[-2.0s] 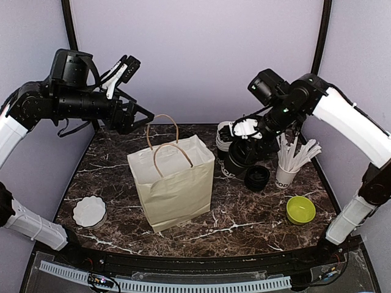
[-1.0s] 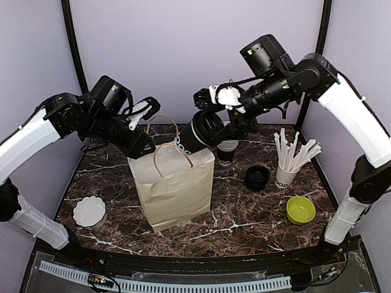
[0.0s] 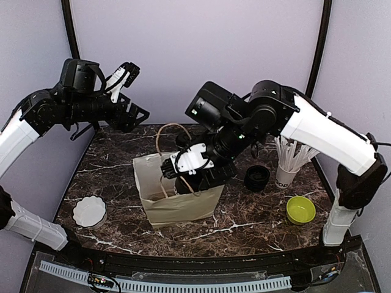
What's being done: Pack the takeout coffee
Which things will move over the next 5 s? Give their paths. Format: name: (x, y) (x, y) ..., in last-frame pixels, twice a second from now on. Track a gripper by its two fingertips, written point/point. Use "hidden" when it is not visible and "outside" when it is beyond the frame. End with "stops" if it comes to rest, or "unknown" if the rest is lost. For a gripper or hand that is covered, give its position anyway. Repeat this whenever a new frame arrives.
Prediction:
paper bag with handles: (178, 187) (185, 208) (189, 215) (188, 209) (186, 202) (188, 204) (189, 209) (185, 205) (178, 200) (177, 199) (180, 198)
robot's left gripper: (129, 101)/(148, 115) (141, 120)/(158, 131) (155, 147)/(168, 158) (155, 150)/(169, 160) (146, 140)/(161, 149) (144, 138)/(158, 147) (144, 139)/(158, 147) (136, 130)/(148, 139) (145, 138)/(146, 150) (157, 153)/(163, 164) (168, 153)/(168, 154)
robot's right gripper: (201, 187)/(191, 162) (227, 218)/(212, 195) (213, 212)/(201, 189) (200, 204)/(191, 180) (185, 210)/(176, 184) (188, 212)/(178, 187) (204, 207)/(194, 182) (198, 207)/(188, 182) (197, 190)/(192, 164) stops

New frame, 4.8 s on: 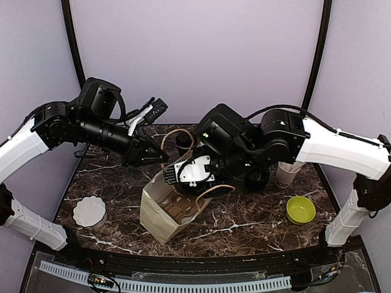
paper bag with handles: (177, 198) (187, 198) (189, 199) (192, 200) (194, 202) (196, 199) (197, 195) (198, 201) (203, 215) (205, 219) (205, 219)
black lidded coffee cup: (191, 186) hidden hidden hidden hidden hidden hidden hidden hidden (214, 200) (211, 201)
robot's left gripper: (165, 154)/(168, 159) (177, 152)/(177, 153) (181, 156)/(181, 157) (187, 161)/(187, 161) (189, 154)/(189, 165) (190, 145)/(190, 146) (186, 129)/(189, 153) (145, 104)/(159, 126) (160, 122)/(175, 138) (160, 125)/(175, 139) (163, 129)/(177, 143)
robot's right gripper: (199, 190)/(194, 164) (200, 214)/(189, 188) (203, 209)/(192, 183) (218, 201)/(207, 176) (224, 209)/(212, 185) (193, 206)/(184, 181) (199, 200)/(191, 174) (216, 203)/(207, 178) (222, 216)/(211, 194) (226, 213)/(216, 191) (222, 210)/(213, 188)

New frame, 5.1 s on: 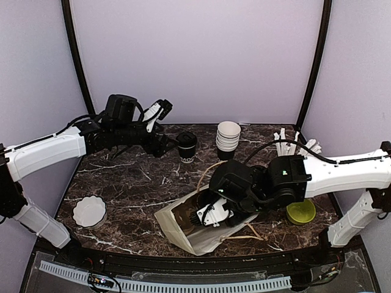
paper bag with handles: (205, 219) (204, 215) (202, 204) (196, 202) (189, 200) (190, 201) (190, 202) (195, 198) (199, 197) (199, 195) (188, 184)
black lidded coffee cup: (210, 201) (209, 200) (206, 198) hidden (199, 206) (199, 206) (200, 206) (208, 203) (213, 202) (213, 202) (207, 195)
robot's left gripper: (163, 129)/(177, 144) (164, 130)/(178, 144) (164, 130)/(178, 144) (159, 127)/(173, 141) (155, 128)/(169, 142) (155, 128)/(169, 142) (155, 130)/(168, 144) (148, 127)/(154, 144) (174, 140)/(179, 152) (184, 143)/(184, 143) (184, 137)/(184, 137)
robot's right gripper: (222, 211)/(213, 190) (221, 212)/(212, 191) (217, 210)/(208, 189) (210, 209)/(200, 189) (206, 210)/(195, 192) (206, 213)/(195, 197) (206, 213)/(194, 196) (210, 214)/(195, 189) (213, 215)/(199, 189) (215, 207)/(201, 179) (238, 161)/(229, 120)

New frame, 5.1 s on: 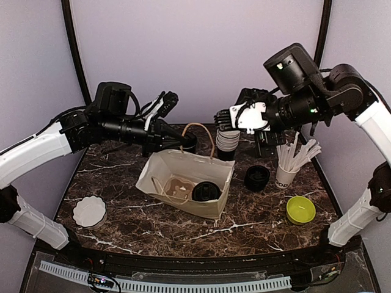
paper bag with handles: (187, 183) (189, 196) (191, 206) (191, 208) (191, 200) (191, 190) (190, 181) (188, 176) stops
black lidded coffee cup: (206, 193) (206, 198) (205, 204) (205, 205) (205, 201) hidden hidden hidden hidden hidden hidden
open black paper cup: (228, 136) (228, 136) (228, 136) (228, 136) (228, 136) (227, 136) (227, 135) (228, 133) (234, 128) (243, 118) (249, 116)
robot's left gripper: (185, 141)/(185, 141) (177, 189)/(176, 189) (177, 195)/(177, 196) (183, 197)/(183, 197) (186, 192)/(186, 193) (183, 168)/(183, 169) (180, 150)/(182, 156) (173, 128)/(181, 142) (166, 107)/(179, 125) (153, 86)/(171, 104) (145, 76)/(168, 90)
robot's right gripper: (241, 150)/(235, 110) (245, 138)/(248, 109) (232, 141)/(234, 127) (226, 139)/(228, 129) (224, 139)/(227, 131) (224, 133)/(226, 127) (224, 134)/(224, 132) (225, 132)/(225, 132) (227, 123)/(227, 123) (234, 100)/(234, 100) (262, 130)/(262, 130)

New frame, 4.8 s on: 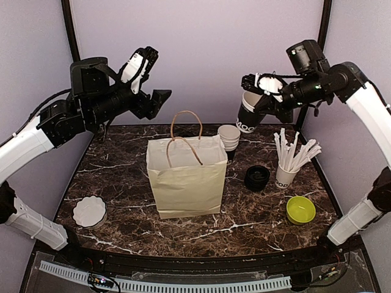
paper bag with handles: (187, 175) (187, 175) (187, 175) (187, 175) (187, 175) (187, 175) (187, 175) (200, 176) (215, 181) stops
open black paper cup: (250, 112) (248, 125) (246, 138) (243, 141) (238, 139) (233, 137) (230, 136) stops
robot's left gripper: (148, 77)/(170, 93) (141, 72)/(165, 85) (158, 88)/(178, 105) (159, 99)/(177, 118) (159, 108)/(175, 127) (163, 116)/(178, 134) (184, 133)/(187, 140) (208, 140)/(208, 141) (230, 149)/(230, 149) (227, 148)/(227, 148) (199, 127)/(209, 136)
robot's right gripper: (255, 110)/(255, 110) (258, 174)/(258, 174) (254, 177)/(254, 176) (239, 116)/(239, 116) (228, 118)/(228, 118) (228, 125)/(230, 116) (239, 116)/(241, 105) (254, 111)/(256, 102) (255, 110)/(258, 102) (255, 110)/(258, 103) (254, 119)/(256, 111)

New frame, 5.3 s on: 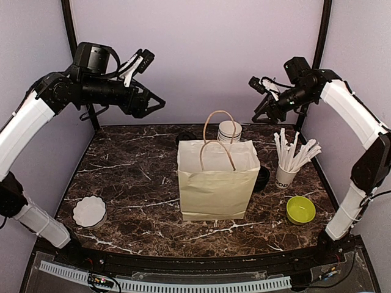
black lidded coffee cup: (186, 147) (186, 147) (186, 147) (186, 147) (186, 147) (186, 147) (185, 146) (171, 151) (152, 178) (156, 211) (155, 213)
robot's left gripper: (151, 95)/(166, 106) (169, 124)/(184, 132) (177, 125)/(190, 133) (183, 133)/(195, 142) (182, 130)/(195, 140) (182, 132)/(196, 141) (183, 132)/(194, 139) (167, 132)/(179, 140) (147, 166)/(158, 177) (151, 192)/(165, 209) (149, 177)/(163, 194)

